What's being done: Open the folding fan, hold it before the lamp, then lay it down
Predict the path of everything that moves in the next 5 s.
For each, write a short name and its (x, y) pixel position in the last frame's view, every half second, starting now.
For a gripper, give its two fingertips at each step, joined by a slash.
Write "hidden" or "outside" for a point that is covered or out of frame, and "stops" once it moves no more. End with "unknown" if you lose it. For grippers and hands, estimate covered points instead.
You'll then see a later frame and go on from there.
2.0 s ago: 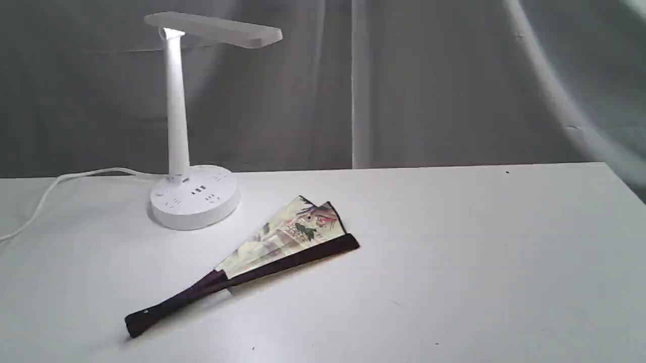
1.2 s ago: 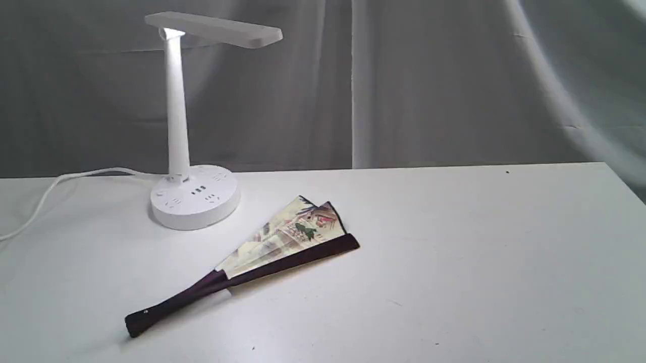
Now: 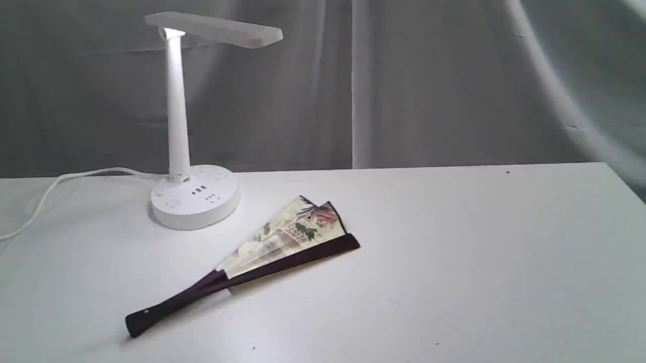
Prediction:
robot's right gripper: outside outside (613, 231)/(613, 231) (360, 212)/(360, 212) (340, 215)/(340, 215) (309, 236)/(309, 236) (257, 255)/(257, 255) (253, 267)/(253, 267) (308, 268)/(308, 268) (327, 275)/(327, 275) (327, 270)/(327, 270)

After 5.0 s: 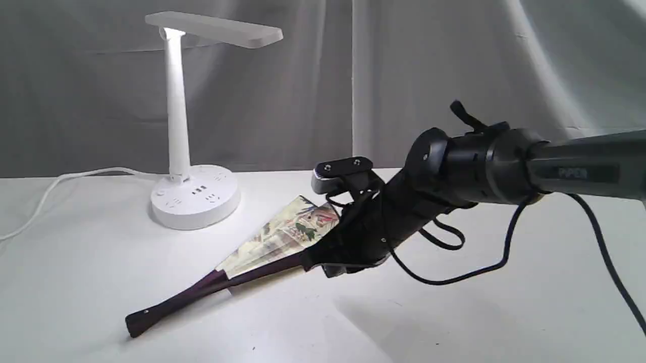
painted folding fan: (264, 255) (264, 255) (264, 255) (264, 255) (264, 255) (284, 263) (293, 265) (298, 266) (298, 266) (291, 267) (288, 265)
robot's left gripper: outside outside (128, 234)/(128, 234) (153, 272)/(153, 272) (169, 293)/(169, 293) (230, 316)/(230, 316) (273, 345)/(273, 345) (253, 316)/(253, 316) (265, 306)/(265, 306) (283, 318)/(283, 318) (291, 320)/(291, 320)
robot's right gripper: (327, 270)/(327, 270) (334, 278)/(334, 278) (335, 286)/(335, 286) (328, 287)/(328, 287) (331, 287)/(331, 287) (331, 288)/(331, 288) (330, 285)/(331, 285) (296, 284)/(343, 283) (290, 254)/(337, 275) (274, 247)/(315, 274) (264, 249)/(303, 274)

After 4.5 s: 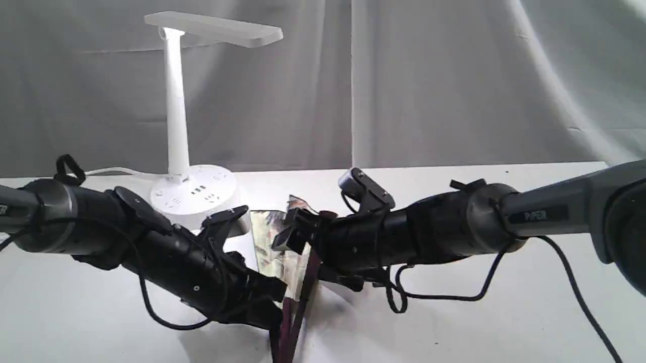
painted folding fan: (291, 267) (288, 265) (286, 263) (289, 256) (287, 243) (295, 229) (289, 227) (283, 230) (270, 239) (257, 249) (254, 251)
robot's left gripper: (283, 318)/(283, 318) (291, 320)/(291, 320) (291, 321)/(291, 321) (291, 322)/(291, 322) (283, 310)/(283, 310) (236, 269)/(236, 269) (204, 246)/(204, 246) (199, 261)/(211, 234) (204, 264)/(218, 234) (210, 245)/(224, 220) (223, 252)/(239, 225)
robot's right gripper: (274, 247)/(315, 274) (264, 249)/(303, 274) (287, 264)/(296, 269) (307, 250)/(310, 252) (299, 240)/(301, 242) (318, 223)/(320, 225) (313, 221)/(314, 223) (301, 226)/(303, 229) (282, 236)/(283, 239) (270, 242)/(272, 245) (267, 244)/(268, 247)

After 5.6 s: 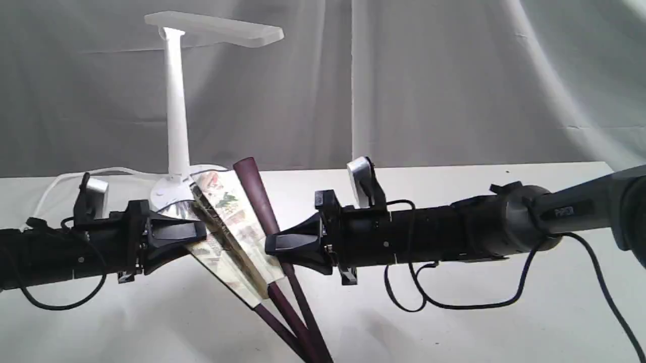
painted folding fan: (249, 250) (249, 250) (248, 251) (239, 255) (238, 254) (238, 254) (236, 257) (239, 287) (247, 291) (253, 289) (274, 279)
robot's left gripper: (201, 238)/(206, 229) (203, 233)/(206, 226) (201, 240)/(209, 221) (204, 240)/(211, 222) (207, 228)/(208, 223) (207, 227)/(208, 223) (210, 235)/(210, 234) (217, 258)/(218, 257) (225, 262)/(225, 261) (228, 257)/(228, 256) (252, 255)/(253, 254)
robot's right gripper: (267, 243)/(268, 246) (267, 244)/(268, 247) (266, 244)/(267, 247) (255, 250)/(256, 253) (259, 249)/(261, 252) (259, 249)/(261, 252) (251, 234)/(264, 254) (262, 220)/(274, 238) (300, 218)/(316, 233) (299, 219)/(323, 238) (282, 224)/(305, 244)

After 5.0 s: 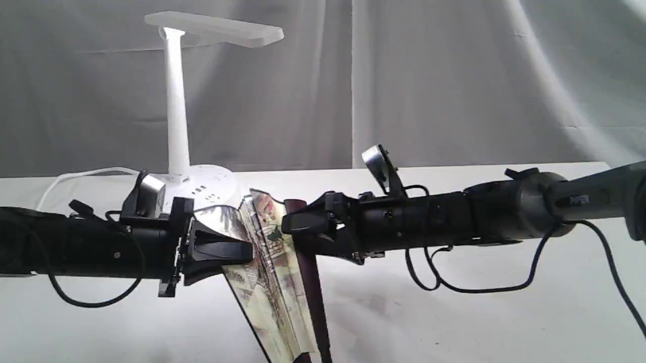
painted folding fan: (274, 279) (275, 280) (274, 280) (271, 276) (272, 270) (281, 265) (290, 261) (288, 261) (279, 258) (273, 258) (270, 262)
robot's left gripper: (252, 255)/(253, 254) (253, 255)/(253, 255) (252, 256)/(253, 256) (252, 259)/(252, 259) (250, 254)/(256, 239) (244, 250)/(255, 218) (234, 240)/(244, 215) (234, 239)/(245, 221) (234, 234)/(244, 214) (239, 250)/(245, 238) (243, 239)/(244, 235)
robot's right gripper: (282, 224)/(305, 244) (283, 230)/(294, 240) (280, 232)/(290, 242) (282, 234)/(284, 236) (279, 227)/(281, 230) (299, 214)/(300, 216) (302, 212)/(303, 215) (302, 212)/(303, 215) (285, 207)/(287, 209) (285, 204)/(286, 207) (283, 209)/(285, 212)

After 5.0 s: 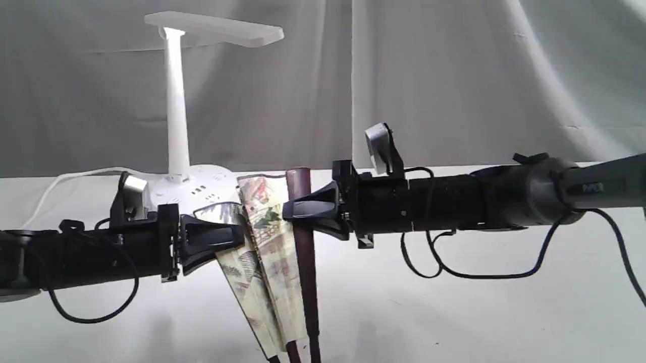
painted folding fan: (270, 262) (270, 262) (270, 262) (270, 262) (272, 258) (275, 248) (285, 235) (296, 225) (305, 220) (318, 213) (335, 202)
robot's left gripper: (243, 239)/(244, 235) (243, 239)/(244, 235) (243, 239)/(244, 235) (243, 237)/(244, 236) (241, 236)/(241, 235) (212, 232)/(212, 231) (194, 227)/(194, 226) (186, 226)/(186, 225) (177, 230)/(177, 228) stops
robot's right gripper: (283, 209)/(285, 212) (284, 209)/(285, 212) (284, 209)/(285, 212) (284, 210)/(285, 213) (299, 203)/(300, 205) (318, 191)/(319, 194) (363, 174)/(364, 177) (384, 167)/(385, 170) (429, 172)/(430, 175) (469, 166)/(469, 169) (500, 168)/(501, 171)

